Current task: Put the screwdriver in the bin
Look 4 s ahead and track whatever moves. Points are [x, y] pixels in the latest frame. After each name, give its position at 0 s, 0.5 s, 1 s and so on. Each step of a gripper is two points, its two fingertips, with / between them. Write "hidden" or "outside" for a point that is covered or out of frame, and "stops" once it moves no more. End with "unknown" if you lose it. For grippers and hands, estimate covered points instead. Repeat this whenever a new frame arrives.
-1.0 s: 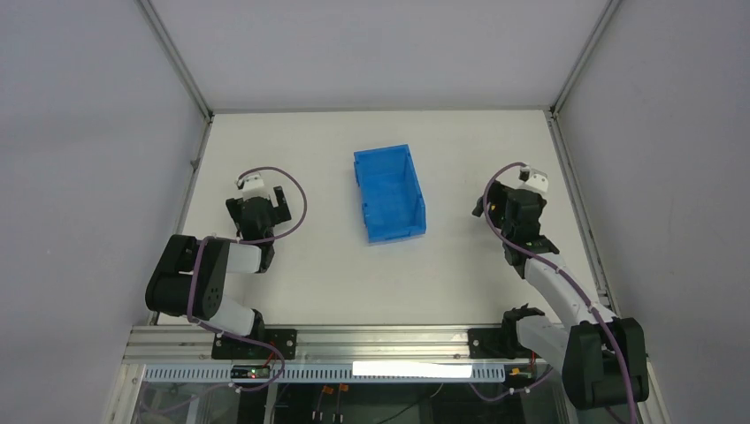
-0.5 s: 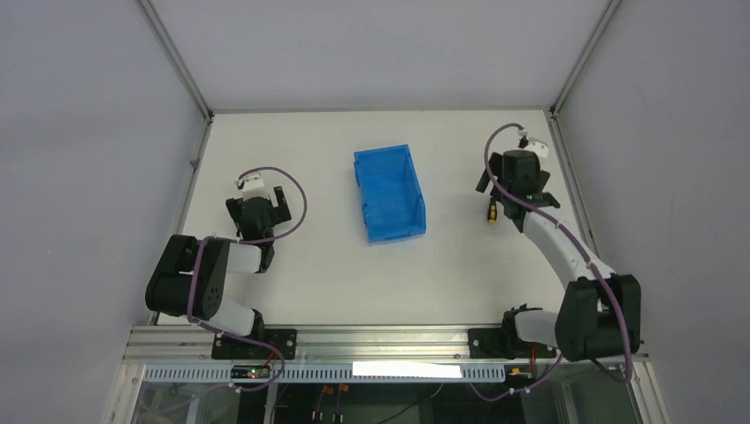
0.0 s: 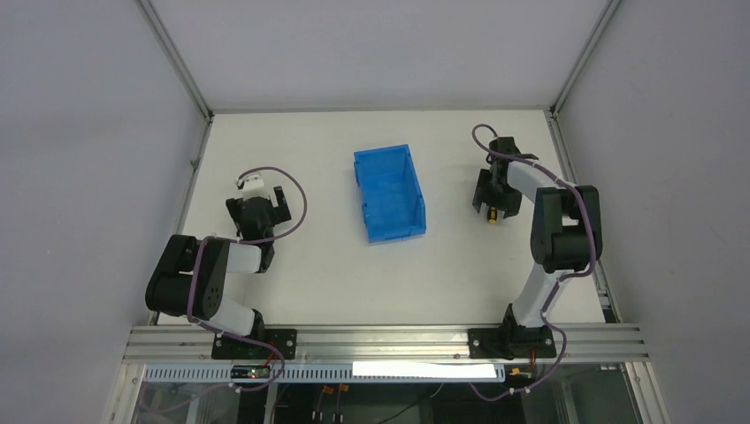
black and yellow screwdriver: [493, 205] [492, 201] [500, 141] [432, 144] [389, 170] [393, 207] stops
right gripper: [478, 211]/[507, 216] [487, 209]/[496, 210] [496, 153]/[505, 155] [429, 158]/[439, 157] [388, 184]/[398, 181] [391, 216]/[401, 213] [386, 218]/[404, 213] [406, 197]/[440, 195] [465, 188]/[519, 193]

